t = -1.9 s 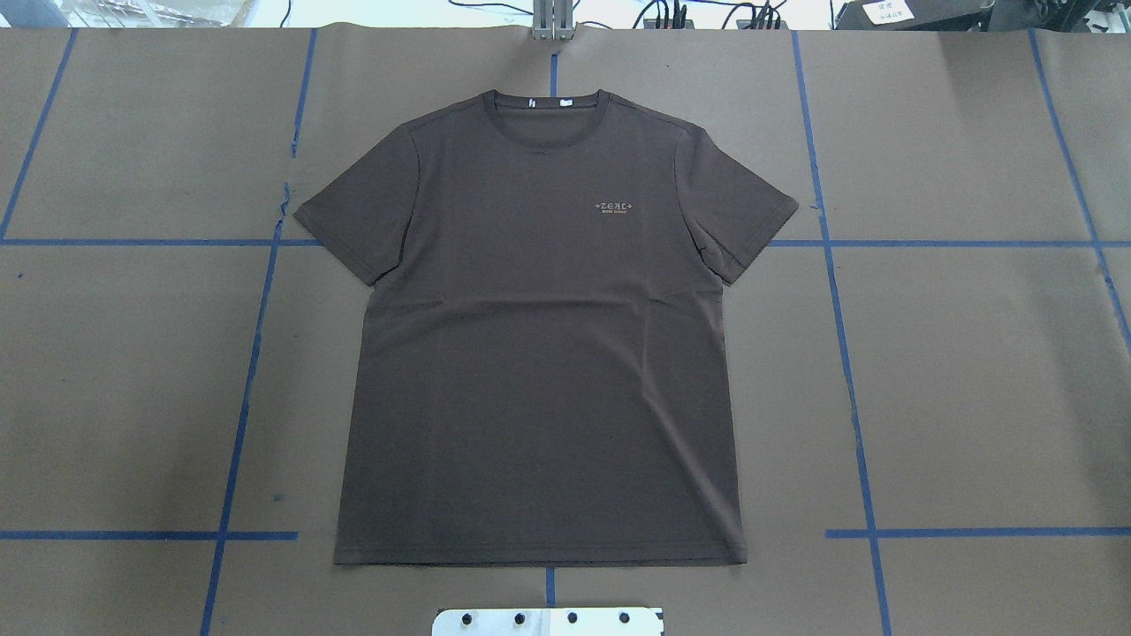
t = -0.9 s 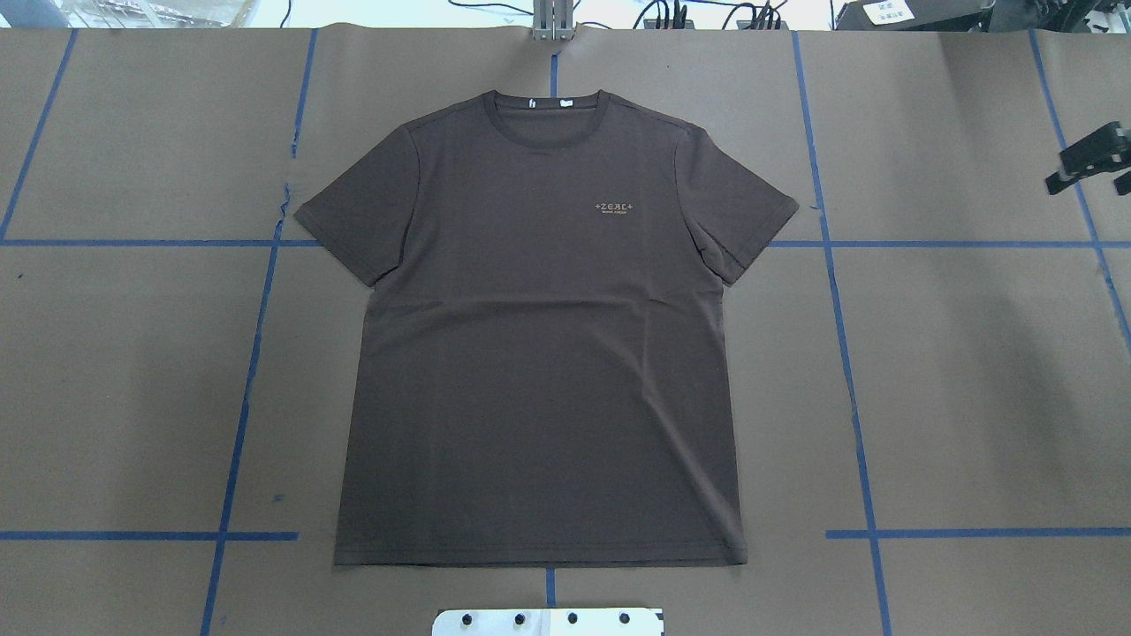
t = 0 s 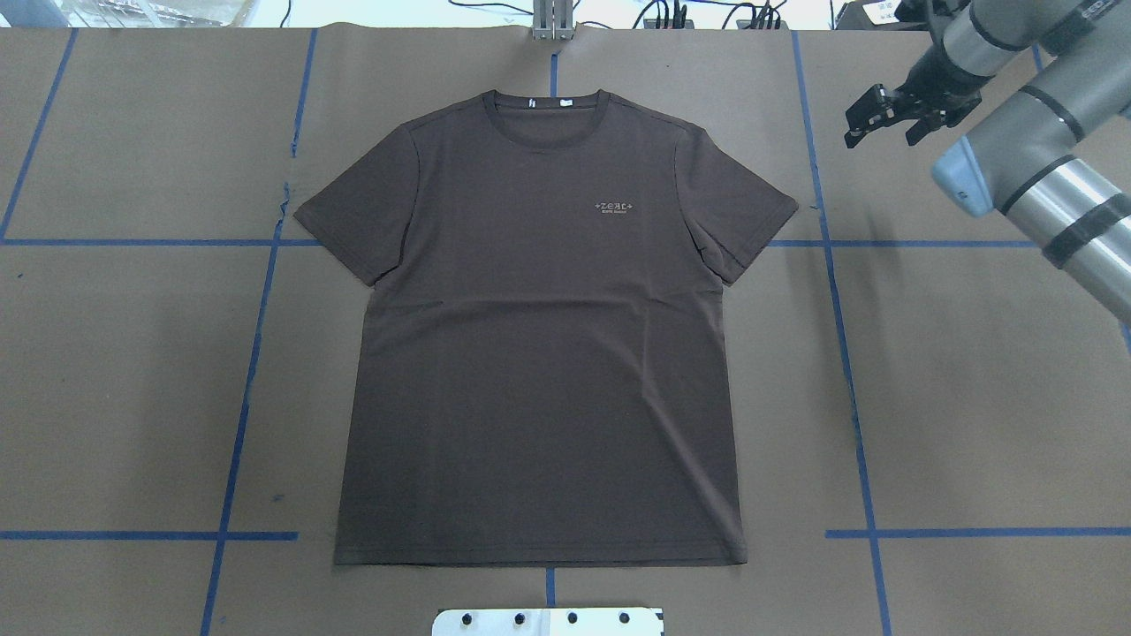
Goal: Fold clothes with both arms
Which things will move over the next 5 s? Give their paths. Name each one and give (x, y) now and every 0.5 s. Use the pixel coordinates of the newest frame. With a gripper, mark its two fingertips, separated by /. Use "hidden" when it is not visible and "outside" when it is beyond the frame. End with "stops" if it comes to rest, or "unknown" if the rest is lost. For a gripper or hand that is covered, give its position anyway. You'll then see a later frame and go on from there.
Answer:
robot's right gripper: (826, 145)/(883, 143) (764, 173)/(821, 173) (751, 190)/(807, 189) (750, 195)/(806, 194) (754, 204)/(806, 204) (764, 208)/(801, 208) (767, 206)/(783, 206) (755, 191)/(755, 191) (669, 165)/(670, 165) (604, 187)/(605, 187) (598, 180)/(629, 176)

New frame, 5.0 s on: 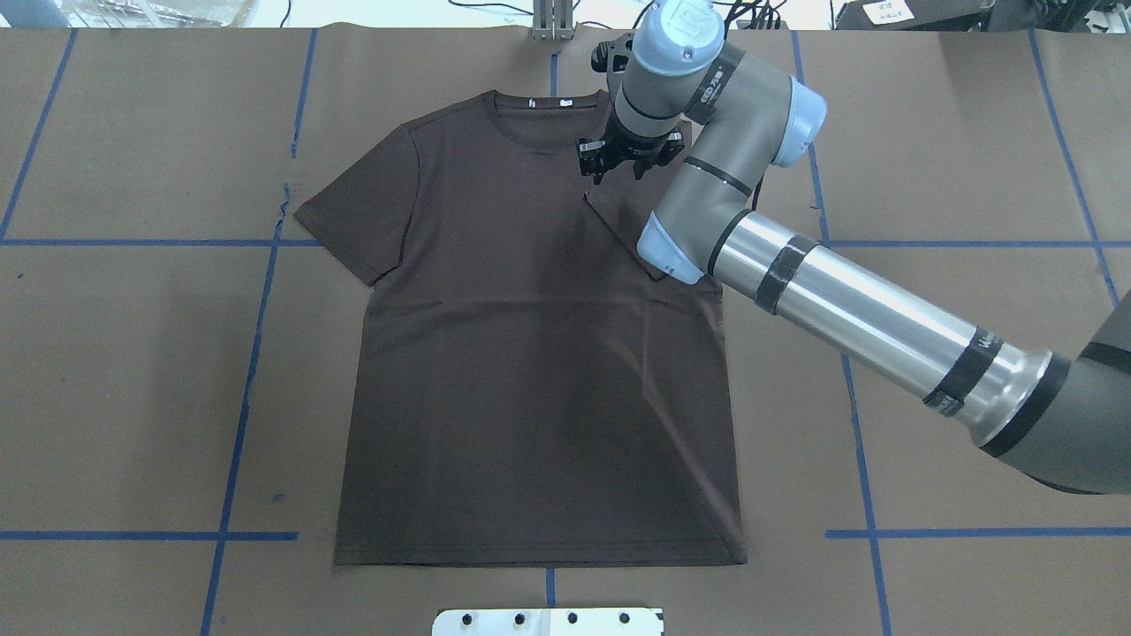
robot's left gripper: outside (86, 124)/(148, 134) (217, 197)/(277, 194) (259, 216)/(318, 209) (268, 214)/(324, 208) (274, 215)/(325, 210) (283, 218)/(329, 214) (304, 217)/(320, 216) (334, 205)/(335, 205) (425, 184)/(427, 184) (471, 206)/(472, 206)
robot's right gripper: (598, 180)/(631, 176) (687, 154)/(750, 157) (777, 160)/(840, 162) (799, 176)/(863, 176) (790, 180)/(854, 179) stops

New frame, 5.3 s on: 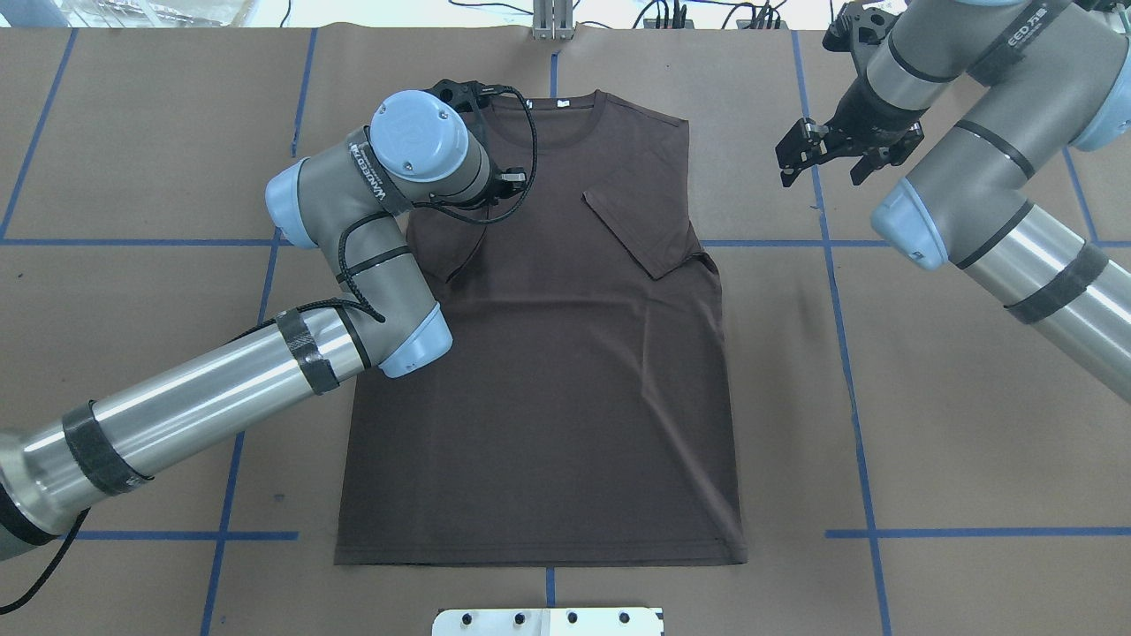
robot's left gripper: (490, 199)/(492, 198) (480, 199)/(514, 194) (417, 230)/(481, 228) (346, 259)/(417, 262) (340, 261)/(410, 265) (340, 261)/(411, 264) (339, 262)/(410, 265) (336, 263)/(407, 266) (327, 278)/(398, 276) (325, 424)/(396, 405) (329, 546)/(396, 519)
robot's right gripper: (785, 183)/(848, 181) (782, 186)/(845, 183) (781, 241)/(847, 244) (744, 404)/(814, 416) (715, 531)/(786, 544) (711, 549)/(777, 560) (718, 556)/(764, 563) (737, 559)/(748, 560) (742, 550)/(743, 551) (739, 529)/(740, 529) (726, 518)/(727, 518)

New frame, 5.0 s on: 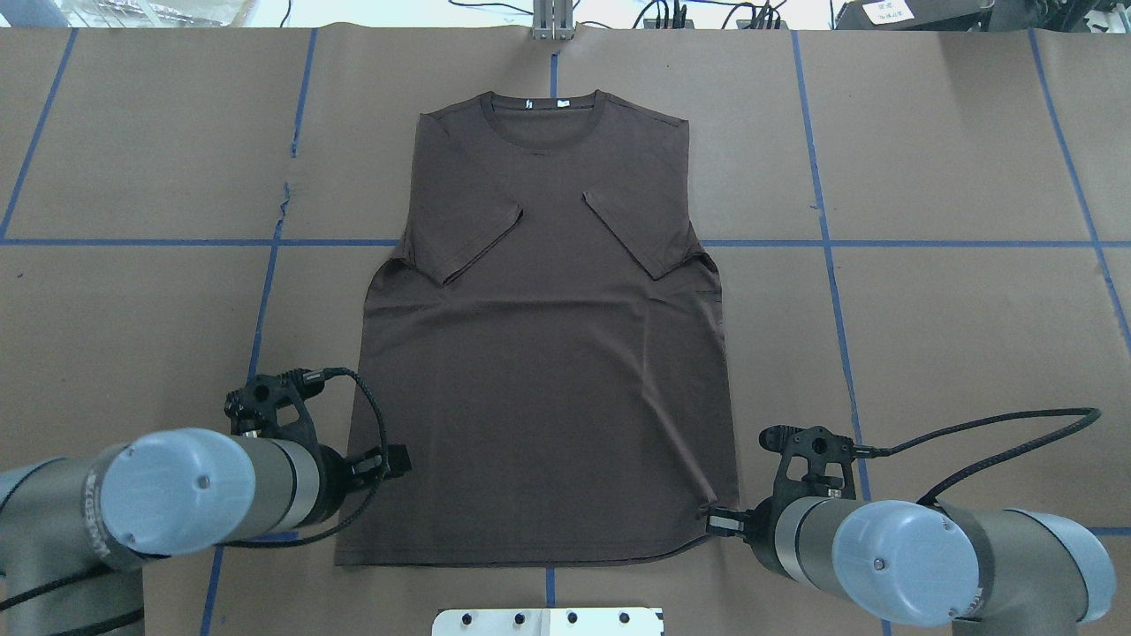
dark brown T-shirt: (543, 341) (543, 341) (542, 341) (541, 339) (541, 339) (541, 352) (543, 383) (545, 414) (545, 386) (544, 335) (539, 298)
robot's left gripper: (329, 547)/(396, 520) (327, 568)/(387, 542) (326, 566)/(381, 543) (322, 565)/(371, 545) (340, 558)/(354, 552) (345, 555)/(346, 555) (348, 571)/(350, 571) (338, 624)/(340, 623) (338, 567)/(339, 567) (341, 384)/(343, 384) (328, 269)/(330, 269)
robot's right gripper: (726, 518)/(727, 518) (719, 512)/(721, 512) (720, 507)/(721, 507) (722, 502)/(723, 502) (722, 501)/(723, 501) (726, 495)/(728, 495) (745, 521)/(747, 522) (790, 580)/(791, 580) (784, 506)/(786, 506) (747, 334)/(749, 334) (719, 218)/(720, 218)

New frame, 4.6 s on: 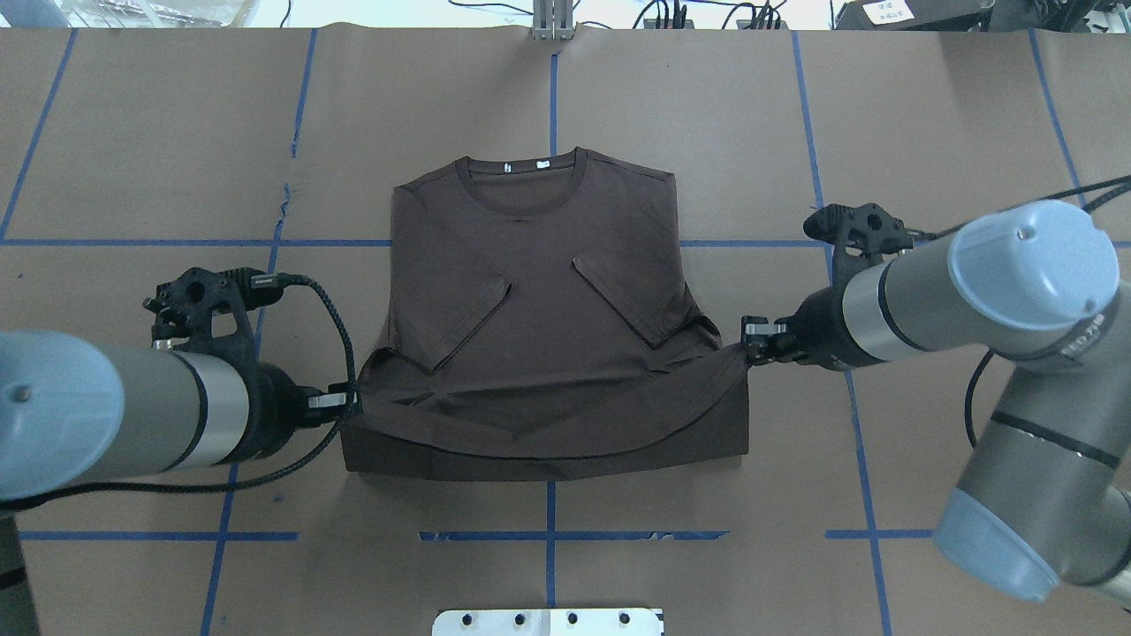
dark brown T-shirt: (544, 325) (538, 293) (539, 274) stops
robot's left gripper: (340, 358)/(341, 358) (328, 260)/(330, 260) (336, 218)/(337, 218) (353, 187)/(354, 187) (354, 180)/(355, 179) (355, 177)/(364, 176) (340, 177)/(393, 169) (345, 176)/(409, 167) stops
robot's right gripper: (744, 309)/(745, 309) (716, 205)/(717, 205) (707, 158)/(708, 158) (692, 145)/(693, 145) (691, 147)/(693, 148) (683, 152)/(691, 154) (681, 192)/(729, 206) (704, 294)/(764, 306) (689, 330)/(744, 337) (695, 332)/(729, 336) (707, 331)/(708, 331)

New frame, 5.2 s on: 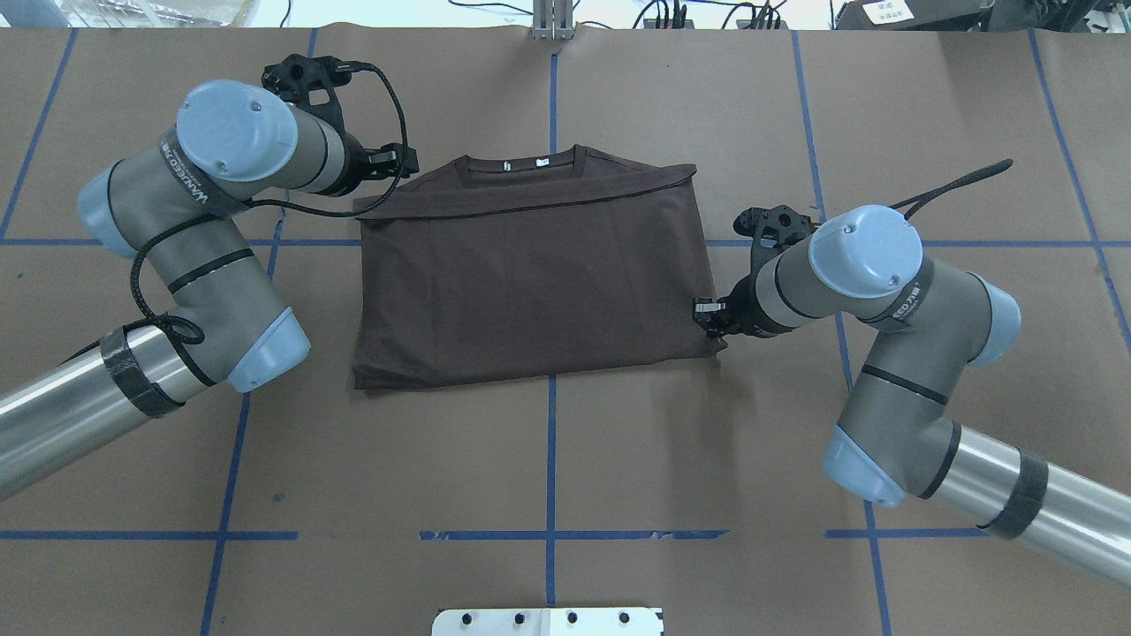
dark brown T-shirt: (539, 272) (622, 339) (677, 418) (677, 422) (677, 422) (677, 422) (677, 422) (672, 418) (665, 413) (625, 392) (568, 353)
robot's left gripper: (340, 180)/(404, 171) (347, 182)/(411, 171) (359, 203)/(424, 192) (410, 333)/(474, 310) (442, 453)/(499, 422) (444, 452)/(493, 424) (445, 440)/(486, 416) (455, 431)/(478, 418) (461, 412)/(463, 412) (421, 324)/(422, 324) (415, 188)/(416, 188)
robot's right gripper: (714, 335)/(715, 335) (799, 469)/(800, 469) (809, 588)/(829, 586) (765, 480)/(831, 481) (757, 417)/(824, 424) (754, 408)/(821, 415) (754, 407)/(822, 414) (755, 406)/(822, 413) (757, 404)/(824, 411) stops

